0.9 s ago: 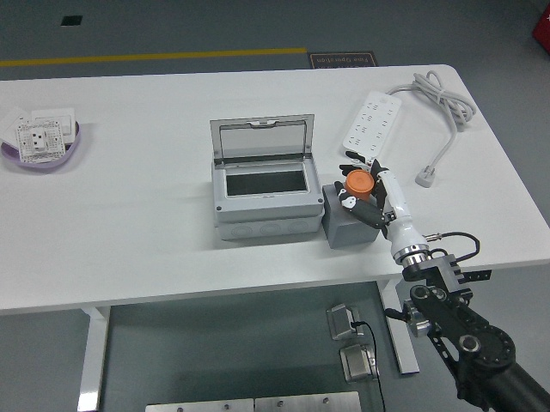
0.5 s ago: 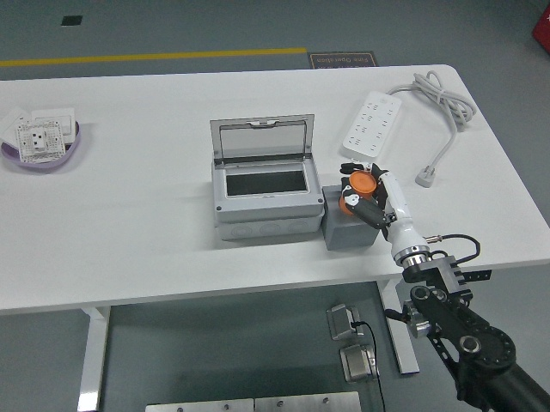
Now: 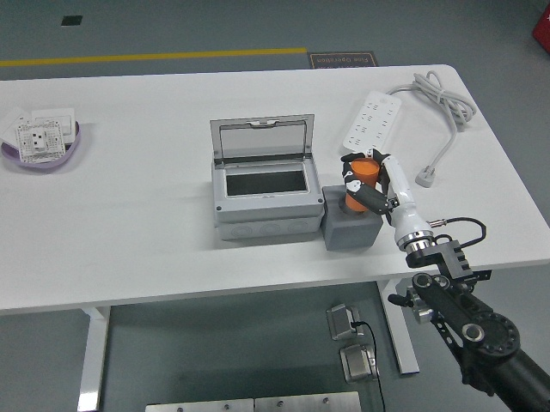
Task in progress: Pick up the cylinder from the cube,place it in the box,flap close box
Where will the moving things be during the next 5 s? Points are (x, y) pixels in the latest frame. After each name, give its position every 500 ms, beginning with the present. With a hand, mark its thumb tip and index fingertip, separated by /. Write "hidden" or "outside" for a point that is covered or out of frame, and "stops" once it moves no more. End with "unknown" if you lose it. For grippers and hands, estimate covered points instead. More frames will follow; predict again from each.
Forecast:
orange cylinder: (361, 185) (323, 155) (280, 158) (277, 165) (274, 167) (269, 178) hidden hidden hidden hidden hidden
white and black robot hand: (346, 166)/(342, 159) (296, 142)/(290, 135) (252, 156)/(245, 149) (250, 166)/(243, 156) (247, 172)/(238, 161) (245, 180)/(231, 156) (254, 189)/(239, 142) (254, 137)/(248, 84) (275, 114)/(275, 67) (279, 139)/(279, 96) (274, 166)/(270, 121)
human hand: outside outside outside outside outside outside outside outside outside (242, 120)/(255, 136) (243, 131)/(254, 146)

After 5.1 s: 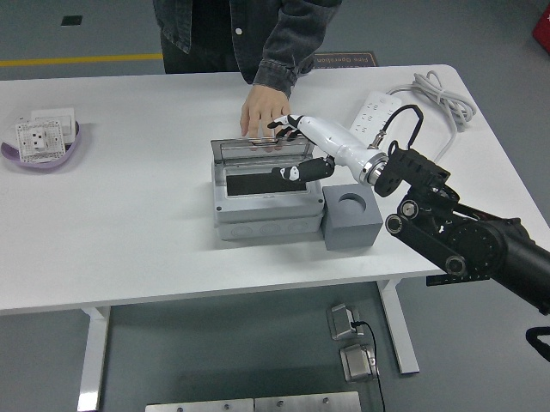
transparent box flap: (262, 149) (263, 157) (266, 174) stops
white and black robot hand: (273, 171)/(268, 125) (271, 191)/(260, 143) (274, 194)/(271, 148) (333, 159)/(338, 117) (402, 138)/(418, 104) (434, 135)/(452, 109) (434, 138)/(456, 110) (432, 139)/(455, 109) (441, 135)/(465, 106) (450, 131)/(477, 101) (448, 130)/(477, 99)
human hand: (243, 134)/(253, 148) (242, 135)/(253, 149) (241, 136)/(253, 150) (222, 107)/(238, 119) outside outside outside outside outside outside outside

